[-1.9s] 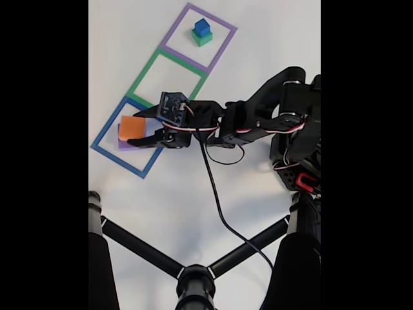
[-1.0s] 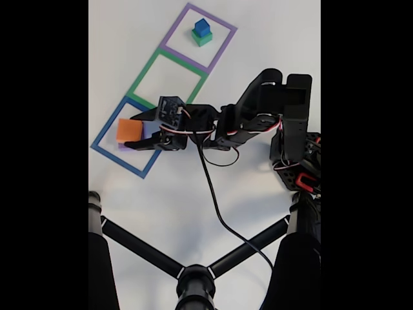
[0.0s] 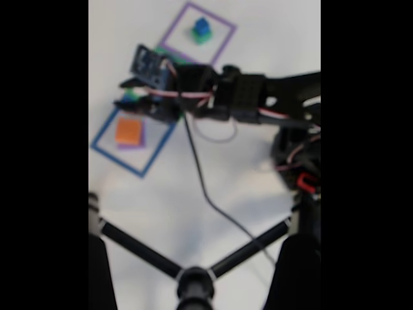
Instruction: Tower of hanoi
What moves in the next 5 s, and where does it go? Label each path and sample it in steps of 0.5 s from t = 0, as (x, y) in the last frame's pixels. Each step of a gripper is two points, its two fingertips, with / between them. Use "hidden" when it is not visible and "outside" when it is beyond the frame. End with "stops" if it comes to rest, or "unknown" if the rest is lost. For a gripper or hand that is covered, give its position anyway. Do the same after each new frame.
black robot gripper: (115, 103)/(120, 85) (180, 52)/(185, 44) (217, 21)/(225, 16) (231, 11)/(244, 5) (211, 30)/(232, 17) (196, 33)/(223, 16) (190, 36)/(216, 21) (187, 36)/(211, 21) (188, 34)/(207, 22) (193, 30)/(205, 23) (190, 35)/(203, 25)

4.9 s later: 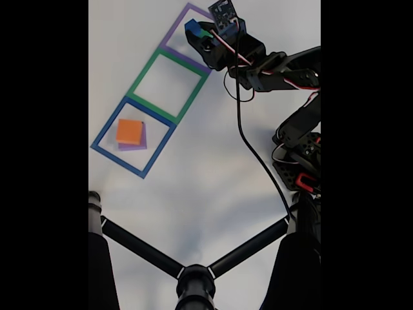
small blue cube: (194, 28) (213, 42) (220, 57) (207, 71) (189, 80) (178, 84) (173, 83) stops
black robot gripper: (187, 31)/(199, 23) (206, 49)/(219, 34) (214, 66)/(227, 47) (203, 80)/(214, 62) (184, 87)/(193, 72) (173, 89)/(182, 77) (168, 89)/(177, 76) (167, 89)/(176, 77) (160, 90)/(173, 71) (167, 69)/(178, 54) (208, 39)/(213, 30)

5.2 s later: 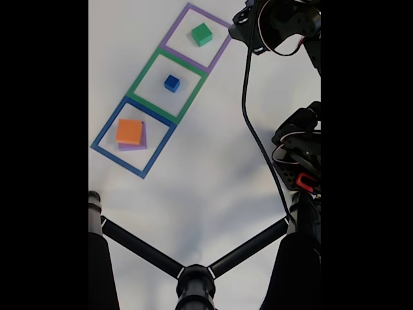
green block: (202, 35) (202, 35) (202, 35) (202, 35) (202, 35) (202, 35) (203, 34) (205, 32) (203, 22) (212, 35) (202, 63)
black robot gripper: (229, 30)/(234, 19) (218, 36)/(232, 23) (206, 43)/(230, 27) (197, 45)/(225, 28) (190, 43)/(219, 25) (187, 44)/(215, 27) (188, 42)/(213, 28) (193, 36)/(212, 25) (192, 26)/(210, 15) (202, 45)/(220, 27) (193, 76)/(209, 53)

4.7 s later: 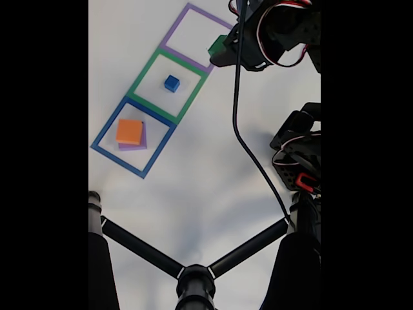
green block: (219, 48) (190, 74) (161, 100) (141, 110) (126, 119) (127, 123) stops
black robot gripper: (210, 61)/(228, 39) (182, 86)/(196, 62) (154, 111)/(165, 86) (132, 122)/(140, 99) (117, 130)/(123, 108) (119, 134)/(124, 112) (119, 140)/(125, 114) (108, 138)/(115, 105) (121, 104)/(129, 76) (192, 50)/(197, 41) (193, 57)/(205, 43)

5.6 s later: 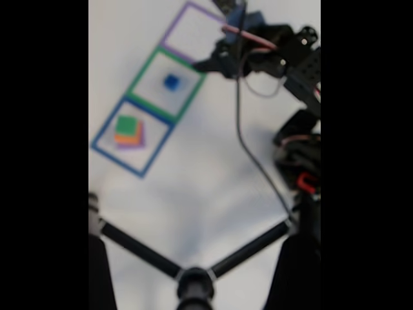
small blue cube: (172, 83) (172, 83) (172, 83) (172, 83) (172, 83) (171, 83) (170, 83) (187, 79) (204, 75) (194, 85) (167, 103)
black robot gripper: (193, 66)/(215, 45) (174, 87)/(196, 58) (168, 95)/(188, 66) (159, 95)/(178, 67) (160, 96)/(176, 73) (161, 93)/(174, 76) (163, 88)/(172, 76) (179, 87)/(190, 71) (196, 85)/(207, 65) (187, 95)/(197, 74) (161, 112)/(168, 93)

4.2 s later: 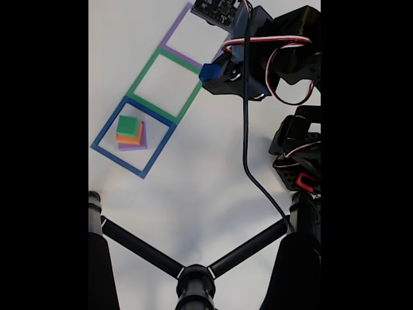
small blue cube: (210, 74) (183, 92) (156, 110) (142, 117) (132, 122) (126, 123) stops
black robot gripper: (203, 85)/(214, 63) (177, 102)/(186, 82) (150, 119)/(157, 101) (137, 126)/(142, 109) (127, 131)/(130, 114) (121, 132)/(125, 114) (117, 141)/(122, 112) (110, 141)/(117, 104) (146, 86)/(148, 76) (194, 63)/(198, 54) (214, 63)/(219, 55)

